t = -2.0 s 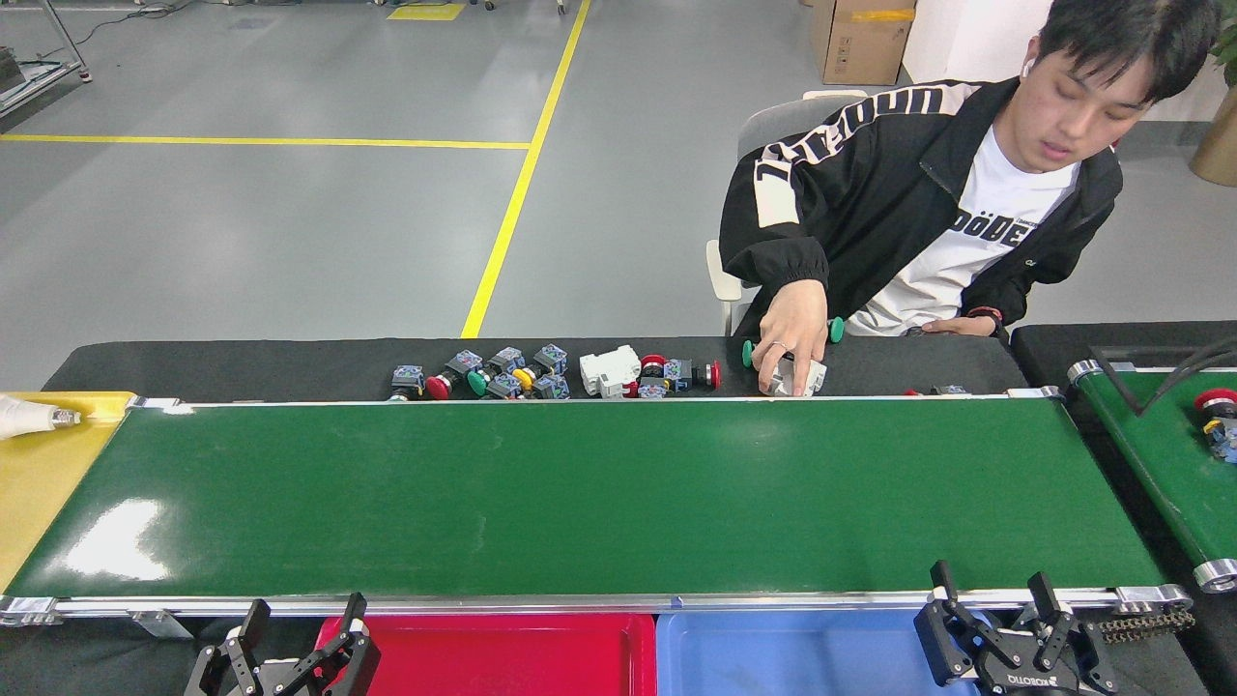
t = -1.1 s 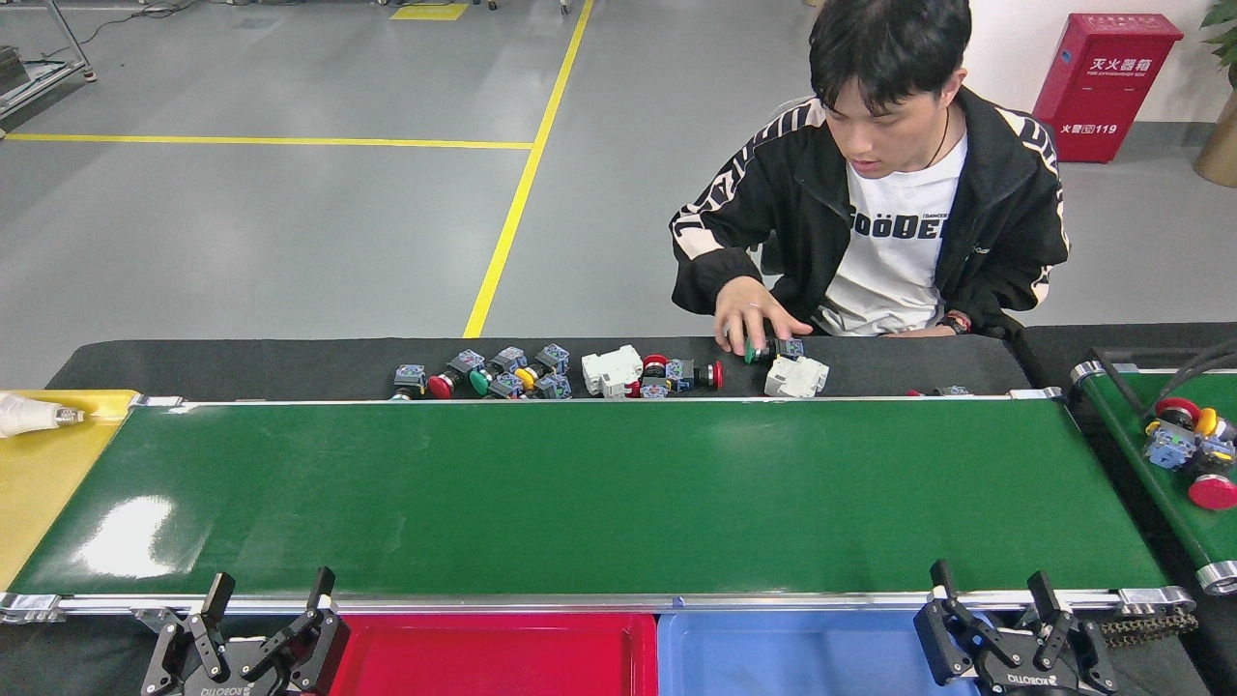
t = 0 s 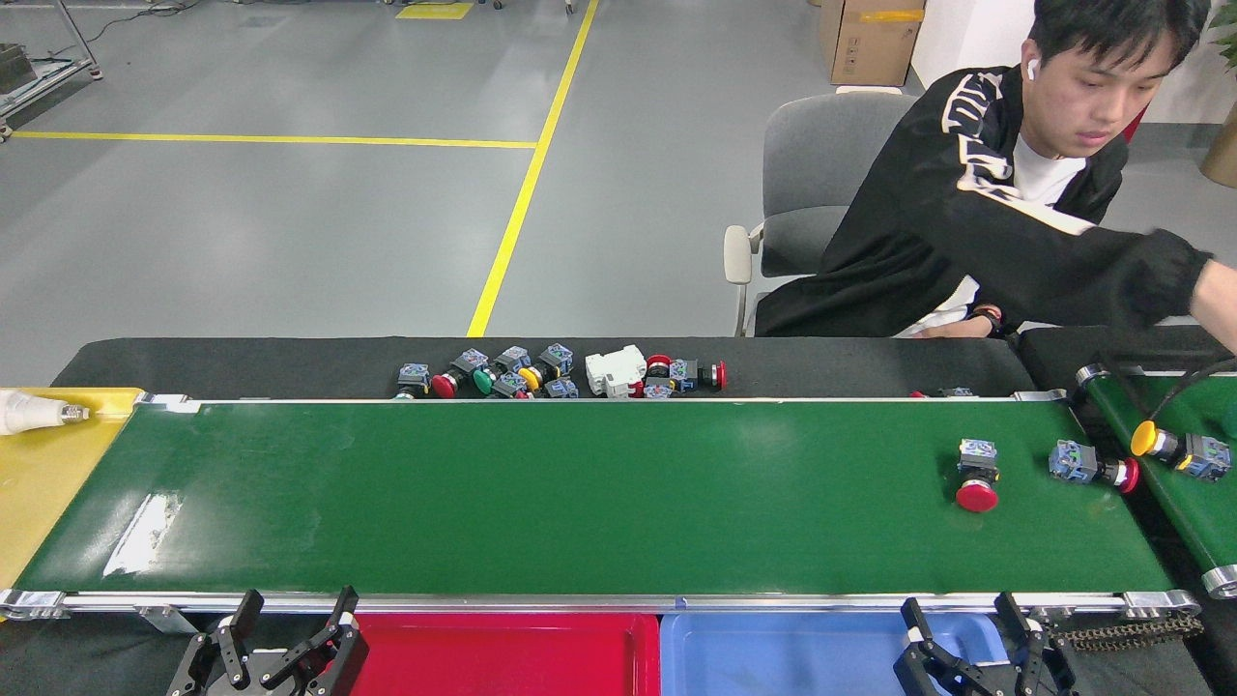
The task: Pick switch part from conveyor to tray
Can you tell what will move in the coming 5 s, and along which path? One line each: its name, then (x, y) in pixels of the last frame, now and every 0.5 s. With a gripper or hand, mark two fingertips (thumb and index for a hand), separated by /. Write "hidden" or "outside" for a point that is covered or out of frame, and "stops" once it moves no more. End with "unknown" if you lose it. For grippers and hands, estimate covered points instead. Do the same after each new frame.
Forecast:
red push-button switch: (976, 474) (958, 485) (917, 485) (814, 512) (668, 583) (633, 648) (615, 661) (612, 661) (618, 661) (622, 661) (628, 661)
red push-button switch: (1092, 466) (1074, 477) (1032, 478) (986, 473) (942, 471) (904, 470) (843, 465) (796, 465) (763, 468) (728, 466) (690, 466)
yellow push-button switch: (1181, 449) (1135, 480) (1090, 487) (1042, 485) (998, 483) (959, 483) (897, 476) (849, 475) (815, 477) (778, 478) (740, 478)
white circuit breaker: hidden hidden (1231, 478) (1212, 482) (1163, 499) (1064, 528) (987, 523) (936, 522) (900, 524) (859, 518) (823, 516)
green push-button switch: hidden (1233, 433) (1218, 439) (1190, 438) (1155, 447) (1095, 476) (1030, 468) (983, 465) (951, 470) (917, 472) (879, 472)
white circuit breaker with red levers: (615, 371) (635, 371) (638, 371) (642, 371) (656, 371) (663, 371) (649, 371) (805, 339) hidden (1224, 460) (1206, 474)
red push-button switch: (945, 394) (965, 402) hidden hidden (1225, 431) (1201, 449) (1132, 451) (1086, 477) (1055, 491) (1019, 495) (982, 497)
red push-button switch: (657, 377) (677, 377) (680, 377) (685, 378) (811, 375) (1149, 365) (1206, 437) (1176, 465) (1126, 500) (1087, 506) (1048, 510)
red push-button switch: (698, 375) (716, 377) (721, 377) (729, 378) (855, 376) (1163, 362) (1225, 412) (1203, 432) (1189, 442) (1098, 448) (1011, 445)
green push-button switch: (501, 371) (521, 368) (526, 367) (520, 367) (518, 367) (518, 367) (502, 370) (498, 371) (506, 369) (514, 367) (536, 369)
green push-button switch: (508, 391) (528, 387) (531, 387) (528, 387) (526, 387) (526, 387) (510, 390) (506, 391) (514, 389) (522, 387) (543, 387)
yellow push-button switch: (545, 367) (565, 364) (570, 363) (565, 363) (562, 363) (562, 363) (546, 366) (543, 367) (550, 366) (558, 363) (578, 375)
green push-button switch: (412, 383) (432, 377) (437, 377) (432, 377) (429, 377) (429, 377) (413, 383) (409, 383) (417, 381) (425, 379) (431, 377)
red push-button switch: (458, 373) (480, 368) (483, 367) (480, 367) (477, 367) (477, 367) (460, 373) (456, 374) (465, 371) (473, 369) (477, 369)
hand on the left: (1235, 319)/(1235, 352) (999, 368)/(976, 399) outside (881, 307)/(874, 338) (836, 359)/(830, 383) (1146, 358)/(1167, 360) (920, 314)/(901, 328) (857, 300)/(839, 329) (1208, 363)/(1213, 376) (661, 356)/(583, 335) (607, 392)/(543, 389)
hand on the right: (932, 329)/(908, 336) (974, 332)/(958, 340) (976, 338)/(951, 346) (975, 338)/(956, 345) (972, 338)/(963, 344) outside (966, 329)/(955, 334) (963, 332)/(952, 337) (1003, 333)/(995, 342) outside outside
robot's left gripper: (262, 597)/(350, 594) (282, 589)/(368, 587) (282, 589)/(368, 587) (276, 594)/(362, 592) (272, 593)/(360, 595) (268, 593)/(357, 594) (250, 613)/(341, 609) (247, 618)/(339, 613) (258, 611)/(348, 607) (275, 609)/(365, 608) (292, 603)/(381, 605)
robot's right gripper: (999, 600)/(914, 605) (1031, 545)/(945, 525) (918, 495)/(899, 491) (898, 470)/(886, 468) (637, 615)/(562, 662) (729, 537)/(649, 557) (931, 591)/(837, 594) (1007, 600)/(915, 602) (976, 565)/(886, 547) (898, 528)/(816, 513) (847, 510)/(800, 508)

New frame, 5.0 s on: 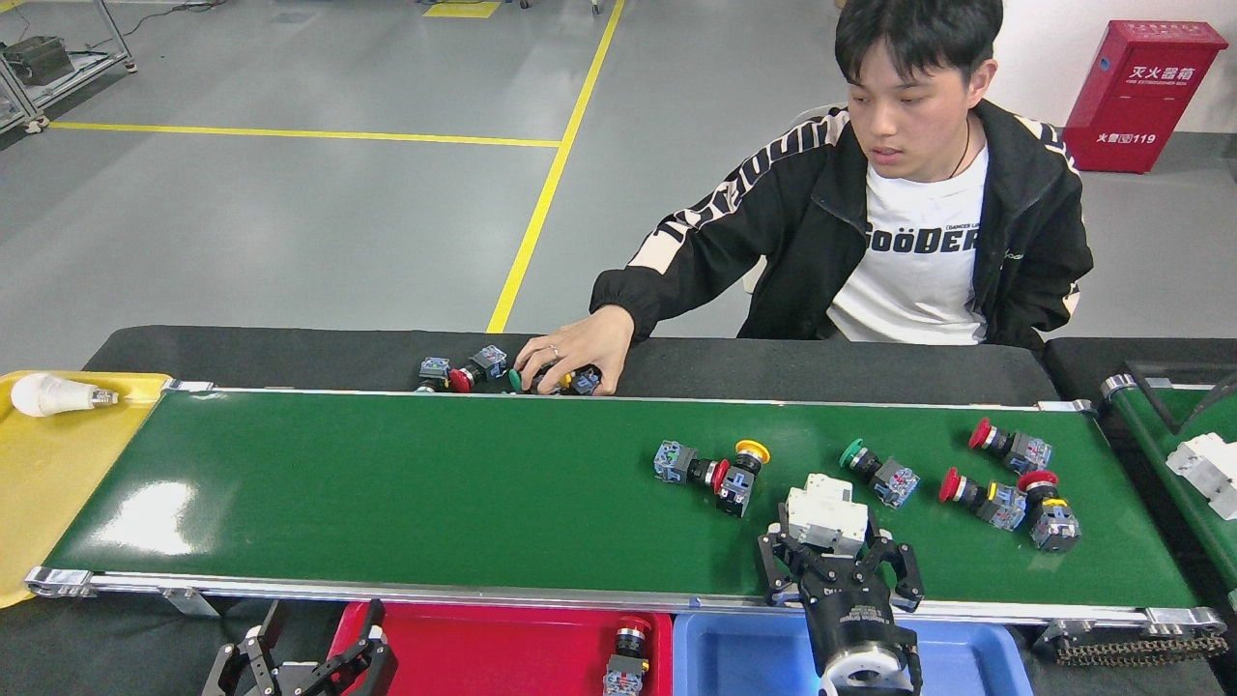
red push-button switch: (690, 466) (637, 466) (584, 464) (560, 458) (536, 451) (522, 474) (454, 593) (438, 676) (439, 679) (433, 680) (423, 682)
yellow push-button switch: (740, 478) (686, 476) (633, 476) (610, 469) (600, 465) (580, 462) (546, 461) (513, 458) (472, 458) (423, 460) (373, 463)
white circuit breaker: (823, 516) (879, 649) (881, 684) (881, 688) (883, 689) (890, 692) (897, 693) (903, 694) (899, 693) (889, 692) (874, 690)
green push-button switch: (879, 472) (825, 468) (772, 465) (736, 466) (699, 464) (669, 464) (633, 464) (600, 462) (558, 462) (507, 463) (453, 466)
white circuit breaker with red levers: (1206, 474) (1113, 482) (1052, 479) (1018, 479) (978, 481) (948, 486) (913, 490) (879, 492) (835, 489) (780, 484) (722, 480)
red push-button switch: (982, 497) (926, 490) (871, 486) (835, 487) (795, 485) (764, 482) (733, 472) (699, 472) (657, 471) (605, 470) (550, 470)
red push-button switch: (1048, 510) (990, 502) (933, 498) (896, 497) (857, 497) (825, 499) (801, 505) (723, 580) (622, 669) hidden hidden
red push-button switch: (1011, 445) (957, 438) (903, 434) (869, 433) (832, 433) (804, 435) (771, 437) (740, 440) (699, 438) (648, 436) (594, 435)
red push-button switch: (578, 383) (642, 378) (1114, 404) (1205, 426) (1196, 426) (1170, 437) (1086, 466) (1021, 479) (976, 474) (919, 467) (862, 461)
green push-button switch: (535, 369) (607, 364) (1110, 417) (1202, 448) (1166, 480) (1115, 526) (1080, 533) (1045, 541) (999, 535) (939, 527) (879, 519)
green push-button switch: (543, 387) (609, 385) (1117, 430) (1226, 460) (1206, 496) (1199, 518) (1153, 572) (1126, 587) (1078, 583) (1021, 571) (957, 557)
yellow push-button switch: (578, 375) (641, 360) (1116, 407) (1225, 430) (1224, 437) hidden (1226, 450) (1217, 460) (1165, 471) (1077, 480) (1018, 471)
green push-button switch: (431, 377) (417, 380) (408, 384) (412, 382) (416, 380) (426, 378) (445, 378) (657, 343) (908, 294) hidden (1225, 452)
red push-button switch: (477, 369) (464, 371) (454, 374) (459, 373) (462, 372) (473, 369) (486, 370) (662, 335) (879, 282) hidden (1206, 418)
hand on the left: (607, 392)/(543, 389) (675, 370)/(628, 378) (1101, 405)/(1123, 443) (1172, 431)/(1217, 482) (1194, 409)/(1232, 449) (1073, 355)/(1077, 377) (605, 294)/(556, 288) (687, 340)/(643, 348) (916, 276)/(891, 305) outside (951, 201)/(993, 195)
robot's left gripper: (292, 603)/(380, 605) (431, 513)/(511, 543) (482, 478)/(554, 505) (513, 447)/(581, 475) (535, 445)/(541, 447) (522, 469)/(525, 470) (392, 651)/(438, 673) (347, 639)/(429, 660) (308, 546)/(396, 550) (373, 486)/(451, 488) (375, 463)/(378, 463)
robot's right gripper: (847, 510)/(800, 508) (886, 655)/(840, 680) (975, 670)/outside (1012, 537)/(929, 536) (937, 569)/(852, 568) (871, 513)/(793, 506) (804, 487)/(795, 486) (740, 574)/(724, 579) (646, 623)/(571, 679) (903, 530)/(815, 537) (954, 575)/(870, 580)

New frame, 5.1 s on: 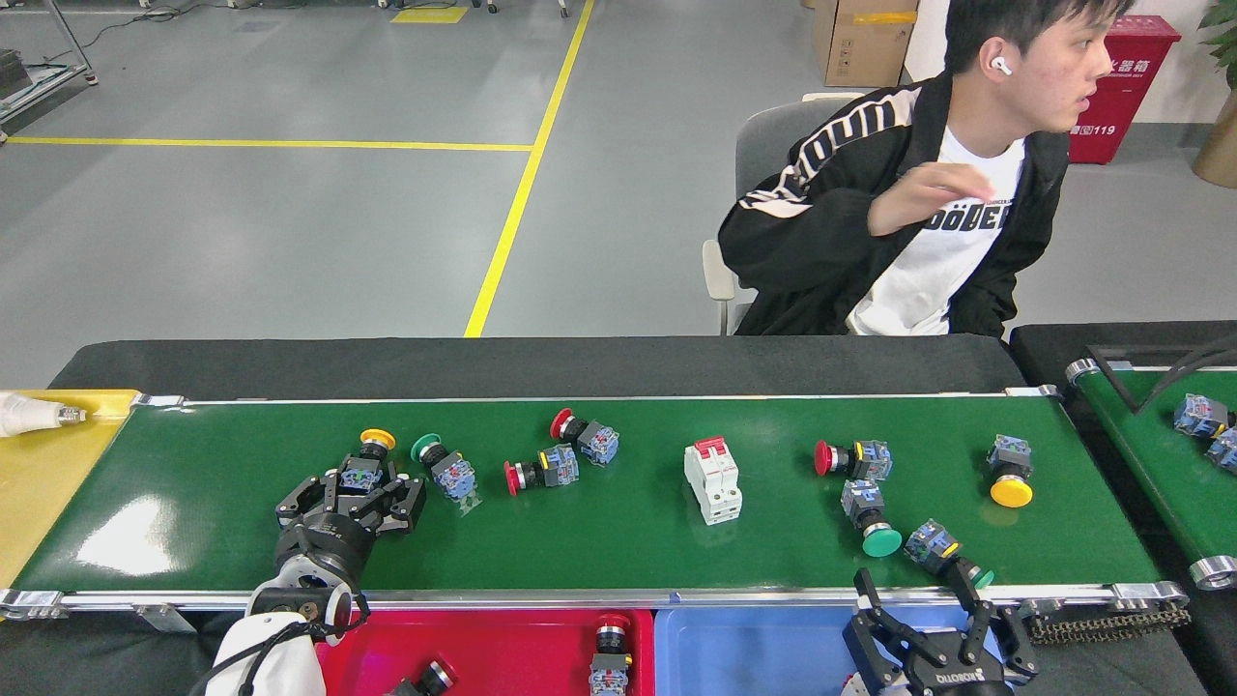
red push-button switch: (611, 659) (624, 659) (636, 661) (624, 659) (609, 659) (603, 659) (605, 659) (620, 659) stops
red push-button switch: (421, 682) (436, 679) (444, 671) (431, 678) (418, 681) (412, 682) (415, 682) (428, 677) (430, 673) (427, 673) (419, 675)
yellow push-button switch: (365, 464) (374, 570) (534, 671) (551, 687) (538, 688) (534, 688) (537, 688) (550, 688) (559, 686) (556, 687) (549, 688)
white circuit breaker: (872, 690) (892, 692) (904, 694) (893, 691) (877, 687) (866, 683) (868, 686) (885, 690) stops
green push-button switch: (445, 466) (430, 464) (407, 457) (350, 463) (286, 471) (251, 479) (286, 522) (439, 621) (498, 661) stops
white circuit breaker with red levers: (713, 479) (689, 479) (668, 474) (688, 577) (750, 658) (766, 669) (769, 669) (781, 672) stops
red push-button switch: (541, 470) (519, 466) (494, 460) (437, 466) (376, 470) (340, 467) (338, 483) (330, 481) (306, 474) (262, 473) (216, 470)
red push-button switch: (586, 435) (565, 433) (542, 431) (488, 432) (428, 438) (382, 440) (348, 439) (343, 430) (320, 423) (278, 424) (234, 427)
red push-button switch: (852, 460) (832, 466) (807, 468) (750, 465) (688, 462) (638, 460) (600, 462) (587, 461) (559, 458) (516, 458) (469, 458)
green push-button switch: (870, 518) (846, 525) (815, 528) (757, 523) (693, 520) (641, 518) (599, 520) (583, 519) (550, 516) (503, 516) (454, 516)
green push-button switch: (947, 555) (923, 569) (890, 576) (829, 570) (764, 562) (708, 559) (665, 560) (665, 567) (669, 581) (677, 610) (703, 657)
yellow push-button switch: (1009, 470) (992, 483) (969, 489) (910, 481) (844, 473) (792, 470) (753, 471) (744, 474) (731, 487) (697, 550) (611, 684)
green push-button switch: (1225, 452) (1225, 473) (1225, 492) (1143, 525) (1068, 513) (1012, 507) (973, 510) (962, 520) (932, 525) (883, 523) (831, 518)
red push-button switch: (1206, 418) (1206, 434) (1217, 454) (1182, 469) (1096, 492) (1040, 487) (1002, 489) (994, 500) (965, 506) (916, 503) (866, 499)
green push-button switch: hidden hidden hidden hidden hidden (1057, 399) (1010, 448) (1000, 467) (974, 473) (928, 470) (877, 466)
hand on the left: (951, 201)/(993, 195) (605, 329)/(591, 329) outside outside outside (1048, 354)/(1030, 384) (997, 309)/(989, 332) (1006, 338)/(1027, 349) (1024, 346)/(1046, 354) outside (1009, 338)/(1030, 346)
hand on the right: outside outside outside outside (912, 329)/(903, 336) outside outside (1067, 324)/(1053, 331) (1065, 332)/(1053, 343) (1047, 332)/(1037, 349) (1040, 325)/(1026, 338)
robot's left gripper: (376, 462)/(378, 463) (383, 570)/(393, 572) (436, 615)/(508, 659) (235, 609)/(327, 603) (241, 487)/(323, 475) (248, 463)/(250, 463) (260, 506)/(264, 505) (458, 622)/(523, 676) (371, 595)/(447, 628) (257, 511)/(339, 506) (185, 472)/(263, 464)
robot's right gripper: (944, 561)/(859, 564) (742, 473)/(670, 485) (672, 461)/(659, 464) (710, 578)/(691, 589) (794, 599)/(736, 648) (928, 527)/(848, 532) (960, 569)/(875, 571) (789, 478)/(715, 478) (743, 472)/(732, 472) (681, 577)/(658, 588) (591, 638)/outside

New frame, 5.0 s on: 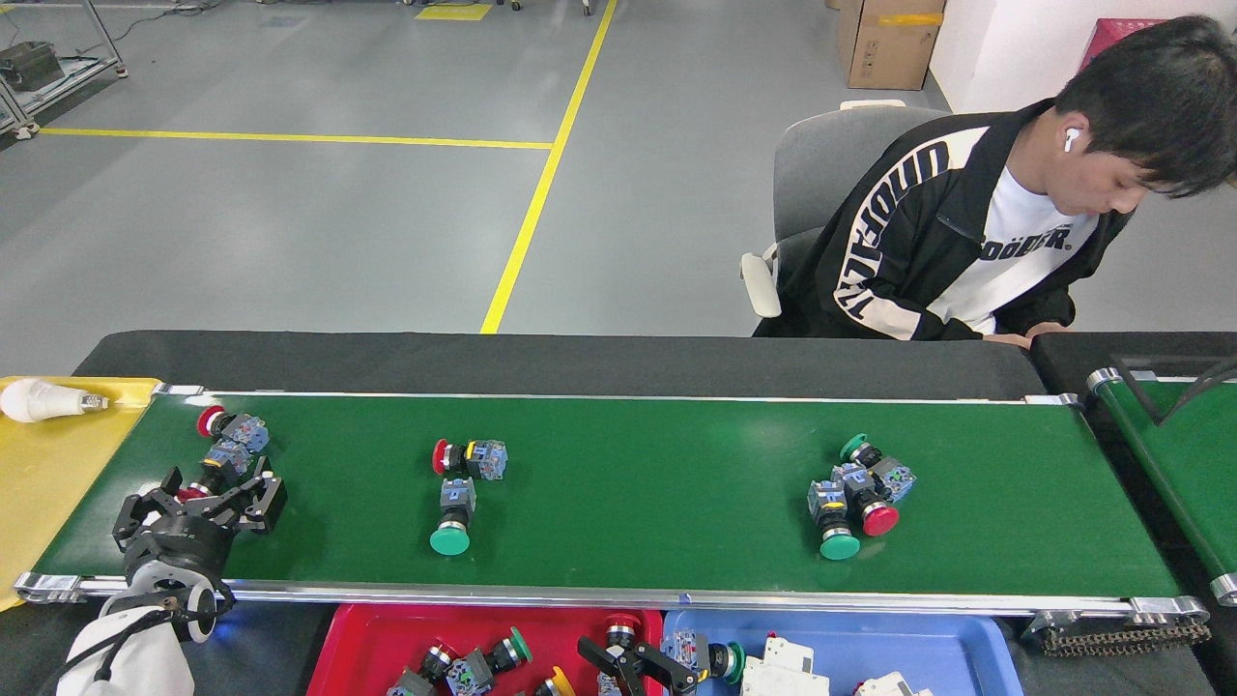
red push-button switch: (216, 470) (187, 475) (285, 539) (495, 664) (523, 682) (521, 682) (514, 684) (506, 685) stops
red push-button switch: (234, 427) (179, 433) (131, 439) (117, 426) (92, 440) (85, 444) (73, 451) (67, 454) (65, 454) (62, 456) (56, 459)
red push-button switch: (470, 458) (411, 462) (363, 468) (342, 461) (317, 455) (276, 455) (227, 458) (184, 460) (145, 461) (102, 464) (59, 478)
green push-button switch: (454, 516) (394, 520) (344, 526) (317, 517) (288, 509) (245, 511) (211, 506) (243, 537) (355, 614) (451, 678) (435, 683)
green push-button switch: (831, 518) (771, 513) (722, 516) (686, 513) (623, 491) (579, 489) (528, 489) (483, 489) (442, 490) (398, 492) (354, 494)
red push-button switch: (866, 499) (802, 493) (757, 493) (720, 481) (685, 479) (665, 478) (580, 588) (512, 674) stops
green push-button switch: (878, 466) (817, 460) (773, 462) (750, 466) (710, 446) (668, 440) (622, 436) (580, 436) (541, 438) (500, 439) (459, 440)
hand on the left: (1009, 338)/(1030, 346) (985, 331)/(1006, 339) (978, 329)/(999, 336) (1003, 336)/(1024, 343) (1018, 340)/(1039, 350) (1014, 337)/(1035, 347) (1000, 333)/(1021, 343) stops
hand on the right: (1040, 325)/(1026, 338) (1009, 318)/(993, 331) (1003, 313)/(988, 329) (1030, 322)/(1016, 336) (1045, 328)/(1031, 342) (1042, 326)/(1028, 339) (1029, 322)/(1015, 335) stops
robot's left gripper: (185, 472)/(263, 464) (199, 462)/(201, 462) (300, 533)/(307, 535) (463, 635)/outside (244, 623)/(330, 631) (203, 541)/(289, 536) (197, 500)/(226, 498) (241, 493)/(246, 493) (449, 653)/(480, 685) (310, 629)/(389, 657) (204, 634)/(293, 633)
robot's right gripper: (591, 638)/outside (804, 458)/(723, 469) (954, 553)/(866, 552) (795, 502)/(719, 512) (711, 480)/(651, 493) (674, 464)/(660, 467) (631, 554)/(595, 585) (633, 536)/(565, 589) (1008, 477)/(921, 473) (1058, 593)/(967, 592) (1041, 596)/(953, 594)

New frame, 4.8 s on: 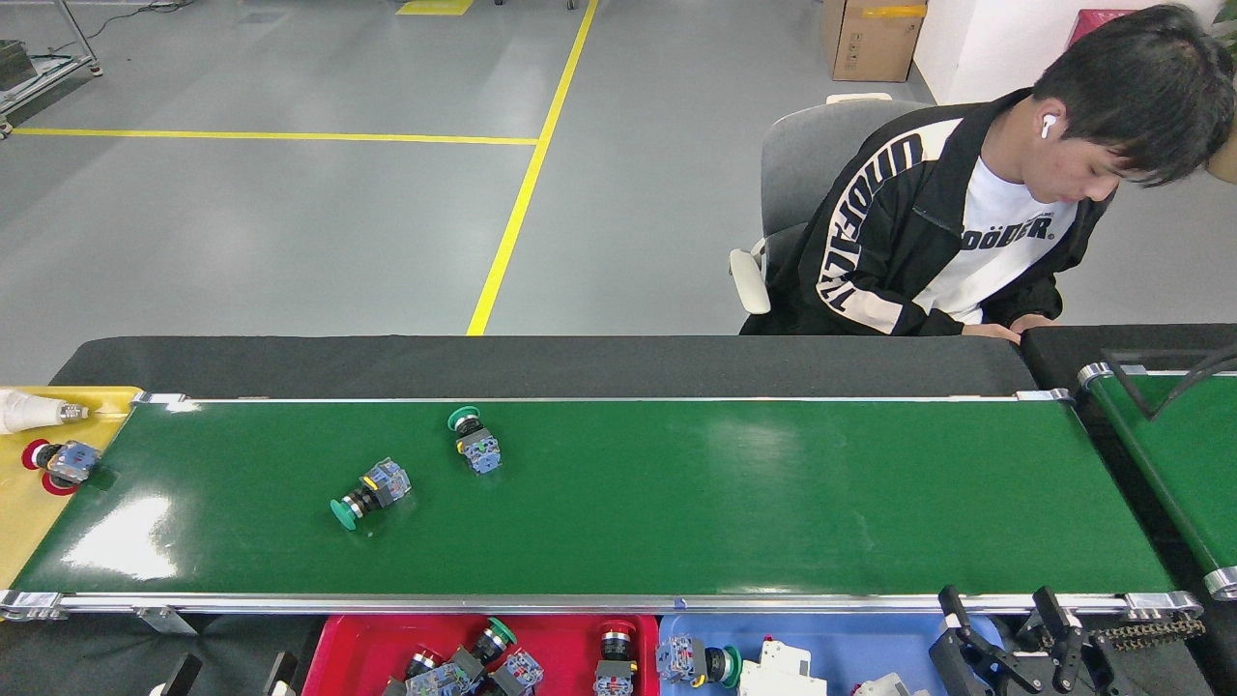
red push-button switch: (617, 663) (609, 661) (601, 659) (600, 661) (603, 661) (583, 666) (525, 679) (457, 692) hidden (479, 690) (527, 680)
red push-button switch: (412, 679) (404, 679) (396, 682) (395, 682) (398, 682) (373, 689) hidden hidden hidden hidden hidden
white circuit breaker: (881, 690) (878, 688) (870, 686) (870, 686) (873, 688) (857, 682) (800, 665) (726, 650) (705, 646) (738, 651) (804, 668)
green push-button switch: (479, 653) (474, 653) (464, 657) (462, 657) (483, 656) (472, 664) (418, 684) hidden hidden hidden (441, 679)
white circuit breaker with red levers: (783, 673) (777, 671) (766, 669) (765, 669) (769, 670) (748, 667) (689, 662) (621, 660) (602, 661) (633, 661) (693, 664)
red push-button switch: (58, 458) (51, 462) (32, 473) (28, 475) (33, 472) hidden hidden hidden hidden hidden hidden
red push-button switch: (70, 470) (37, 494) (18, 506) (16, 508) (20, 505) hidden hidden hidden hidden hidden hidden
green push-button switch: (700, 659) (692, 659) (683, 657) (682, 657) (686, 659) (666, 658) (606, 661) (536, 671) (517, 676) (548, 671) (610, 664)
green push-button switch: (369, 493) (322, 497) (263, 501) (290, 563) (383, 645) (407, 688) hidden hidden hidden hidden hidden
red push-button switch: (514, 677) (509, 677) (499, 679) (499, 679) (506, 682) (490, 689) hidden hidden hidden hidden hidden
green push-button switch: (474, 439) (428, 443) (375, 446) (327, 451) (293, 450) (219, 469) (61, 542) hidden hidden (6, 615) (266, 629)
hand on the left: (997, 329)/(1021, 340) (988, 327)/(1011, 338) (969, 319)/(992, 331) (965, 318)/(989, 329) (972, 321)/(995, 332) (939, 312)/(962, 322) (837, 289)/(860, 298) (713, 276)/(733, 281) (682, 271)/(701, 277) (727, 273)/(748, 281) (830, 289)/(853, 298)
hand on the right: (1026, 317)/(1011, 331) (1015, 315)/(1002, 329) (998, 308)/(982, 321) (994, 306)/(979, 319) (1001, 308)/(985, 321) (968, 298)/(952, 312) (866, 273)/(852, 287) (745, 257)/(733, 274) (710, 254)/(698, 269) (753, 256)/(740, 272) (857, 273)/(842, 288)
robot's left gripper: (200, 659)/(289, 658) (234, 534)/(317, 532) (252, 488)/(289, 489) (270, 506)/(272, 506) (395, 668)/outside (251, 626)/(335, 646) outside/(21, 639) outside outside outside (301, 632)/(306, 634)
robot's right gripper: (1042, 596)/(953, 594) (1041, 598)/(953, 594) (1057, 605)/(968, 598) (1056, 607)/(967, 601) (1071, 617)/(980, 609) (1073, 614)/(983, 606) (1043, 589)/(959, 581) (992, 596)/(918, 601) (987, 587)/(913, 594) (1006, 584)/(930, 588) (1103, 547)/(1018, 545)

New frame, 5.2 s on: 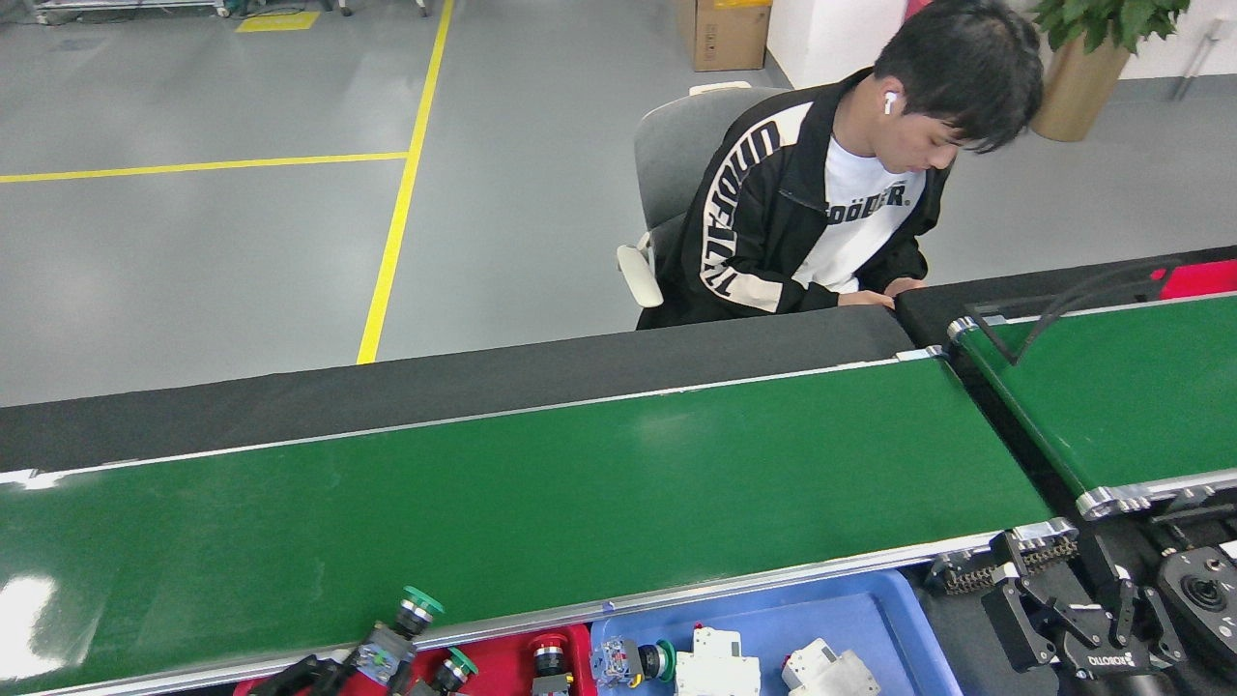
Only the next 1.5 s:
red push-button switch: (551, 675) (617, 661) (628, 661) (599, 661)
red push-button switch: hidden (402, 676) (402, 669) (371, 680)
white circuit breaker: (829, 675) (882, 692) (894, 694) (866, 688)
green push-button switch: (441, 679) (509, 655) (521, 650) (491, 659)
white circuit breaker with red levers: (717, 665) (783, 675) (794, 677) (766, 671)
red push-button switch: hidden (53, 458) (80, 443) (20, 479)
red push-button switch: hidden (37, 489) (63, 474) (10, 512)
green push-button switch: (634, 661) (702, 663) (711, 665) (683, 659)
green push-button switch: (394, 636) (451, 658) (490, 669) (466, 679)
hand on the left: (872, 296)/(895, 305) (988, 325)/(1012, 339) (1016, 336)/(1039, 351) (957, 317)/(980, 329)
hand on the right: (899, 280)/(883, 296) (1021, 317)/(1006, 331) (1045, 326)/(1029, 340) (990, 306)/(975, 319)
robot's left gripper: (403, 654)/(408, 658) (405, 657)/outside (301, 629)/(383, 655) (172, 639)/(269, 635)
robot's right gripper: (1088, 544)/(1006, 539) (992, 487)/(911, 483) (978, 497)/(898, 495) (941, 560)/(859, 570)

